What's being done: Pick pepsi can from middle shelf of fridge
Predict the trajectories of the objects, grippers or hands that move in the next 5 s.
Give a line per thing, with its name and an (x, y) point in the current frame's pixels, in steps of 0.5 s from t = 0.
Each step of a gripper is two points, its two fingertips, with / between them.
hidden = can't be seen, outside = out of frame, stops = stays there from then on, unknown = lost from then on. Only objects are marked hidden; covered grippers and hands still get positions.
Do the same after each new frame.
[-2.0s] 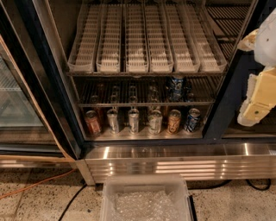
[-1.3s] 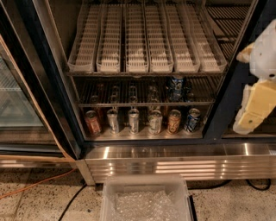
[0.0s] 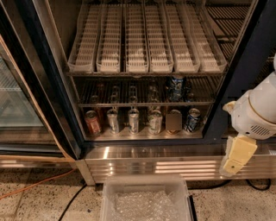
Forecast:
robot gripper: (225, 174)/(224, 107) (210, 167)/(216, 108) (194, 154)/(207, 106) (190, 150)/(206, 105) (186, 146)/(205, 105) (180, 142)/(205, 104) (173, 133)/(207, 101) (172, 127)/(209, 99) (170, 126)/(208, 98) (164, 120)/(202, 93) (162, 117)/(200, 91)

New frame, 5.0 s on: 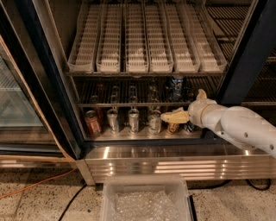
robot gripper: (162, 117)/(200, 91) (159, 112)/(197, 86) (157, 107)/(194, 82) (157, 103)/(195, 80) (156, 100)/(194, 79) (154, 97)/(192, 78) (153, 96)/(191, 77) (159, 93)/(188, 79) (164, 89)/(183, 81) stops

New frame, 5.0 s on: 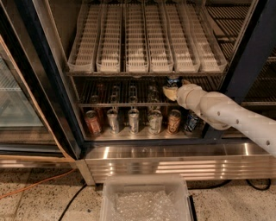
blue pepsi can: (173, 88) (175, 88) (176, 88) (178, 89) (179, 89) (180, 90) (180, 93) (180, 104) (182, 112) (185, 118) (189, 125)
robot gripper: (164, 89)/(183, 81) (165, 89)/(185, 81) (166, 89)/(187, 81) (168, 89)/(189, 81) (169, 90)/(190, 81) (170, 92)/(191, 83) (170, 96)/(191, 86) (170, 108)/(191, 97) (172, 116)/(193, 104) (175, 123)/(197, 110) (178, 130)/(201, 116)

